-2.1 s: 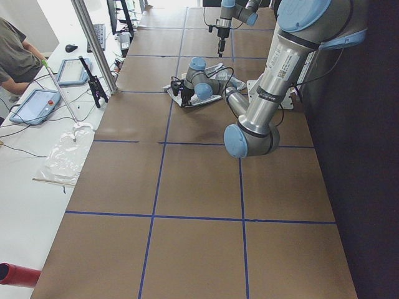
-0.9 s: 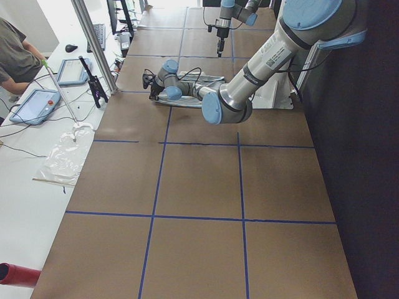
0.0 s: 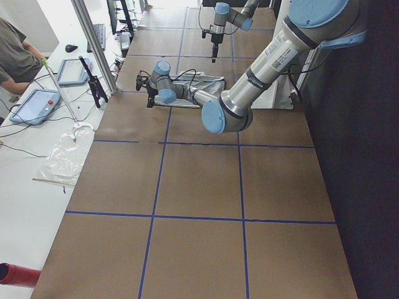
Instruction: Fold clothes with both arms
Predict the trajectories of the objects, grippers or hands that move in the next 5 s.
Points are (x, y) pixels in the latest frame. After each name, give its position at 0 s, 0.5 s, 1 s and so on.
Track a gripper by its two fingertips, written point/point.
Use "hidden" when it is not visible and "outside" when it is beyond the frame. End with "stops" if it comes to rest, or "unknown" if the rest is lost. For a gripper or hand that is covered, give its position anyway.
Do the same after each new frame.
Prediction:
robot's left gripper: (149, 107)/(150, 95) (159, 102)/(161, 90) (167, 100)/(169, 87) stops
robot's right gripper: (213, 63)/(213, 59) (212, 72)/(212, 65) (216, 81)/(216, 72) (218, 81)/(217, 71) (219, 81)/(218, 71) (220, 82)/(219, 72) (221, 82)/(220, 72) (220, 80)/(218, 70) (218, 77)/(217, 66) (216, 72)/(215, 62) (208, 78)/(206, 68)

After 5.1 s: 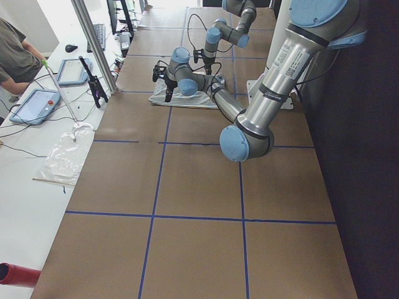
robot's left gripper: (167, 102)/(169, 89) (166, 102)/(169, 89) (166, 102)/(169, 89) (166, 102)/(169, 89) (166, 102)/(169, 89) (166, 102)/(169, 89) (166, 102)/(169, 89) (166, 103)/(168, 90) (166, 102)/(168, 89) (167, 95)/(170, 81) (168, 89)/(171, 75)
robot's right gripper: (207, 80)/(206, 70) (211, 81)/(210, 70) (214, 81)/(212, 71) (214, 80)/(213, 70) (213, 79)/(212, 68) (210, 74)/(209, 64) (207, 72)/(206, 61) (203, 65)/(202, 55) (196, 64)/(194, 53) (184, 71)/(182, 61) (184, 75)/(181, 65)

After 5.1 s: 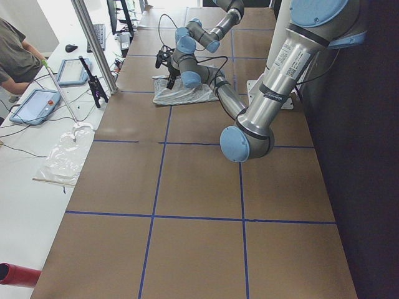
robot's right gripper: (185, 76)/(182, 66) (189, 78)/(187, 68) (188, 76)/(186, 66) (186, 73)/(183, 63) (182, 67)/(179, 57) (181, 69)/(177, 59) (187, 75)/(183, 65) (188, 75)/(185, 66) (189, 75)/(185, 66) (186, 71)/(183, 62) (183, 65)/(180, 55)

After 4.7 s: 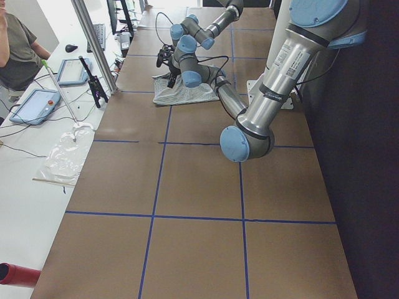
robot's left gripper: (169, 87)/(173, 73) (169, 87)/(173, 73) (169, 87)/(172, 73) (169, 87)/(172, 73) (169, 87)/(173, 73) (169, 87)/(173, 74) (169, 88)/(173, 74) (175, 90)/(177, 76) (208, 95)/(203, 82) (225, 98)/(218, 88) (226, 101)/(218, 91)
robot's right gripper: (185, 70)/(182, 60) (180, 62)/(177, 53) (172, 66)/(169, 56) (175, 75)/(172, 65) (175, 77)/(172, 68) (173, 75)/(170, 66) (168, 67)/(165, 57) (165, 62)/(162, 53) (177, 54)/(174, 47) (182, 51)/(180, 44) (181, 50)/(179, 44)

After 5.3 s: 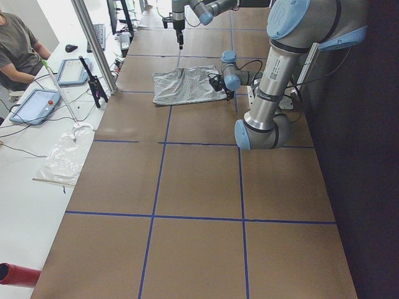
robot's left gripper: (228, 100)/(221, 91) (229, 99)/(222, 91) (229, 100)/(222, 92) (226, 97)/(225, 95) stops
robot's right gripper: (181, 50)/(179, 44) (181, 50)/(179, 44) (181, 50)/(179, 44) (181, 50)/(179, 44) (181, 50)/(180, 44) (190, 58)/(193, 52) (207, 69)/(214, 63) (215, 79)/(223, 74) (215, 82)/(223, 77) stops

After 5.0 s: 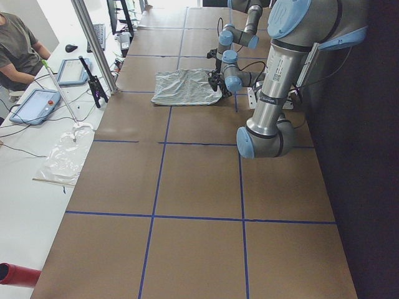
striped shirt: (186, 88) (186, 88) (187, 88) (190, 88) (195, 89) (197, 90) (193, 91) (189, 92) (186, 93) stops
robot's left gripper: (224, 98)/(224, 97) (224, 98)/(224, 97) (224, 97)/(224, 97) (226, 94)/(226, 94) (237, 86)/(236, 86) (232, 85)/(231, 85) (209, 88)/(209, 88) (194, 92)/(193, 92) (179, 95)/(177, 91) (145, 108)/(140, 95) (145, 108)/(141, 94)
robot's right gripper: (215, 83)/(222, 79) (217, 82)/(219, 81) (217, 82)/(218, 81) (218, 80)/(219, 80) (225, 77)/(225, 77) (221, 76)/(221, 76) (200, 74)/(201, 74) (184, 78)/(185, 78) (173, 80)/(173, 80) (152, 75)/(159, 71) (152, 73)/(159, 67)

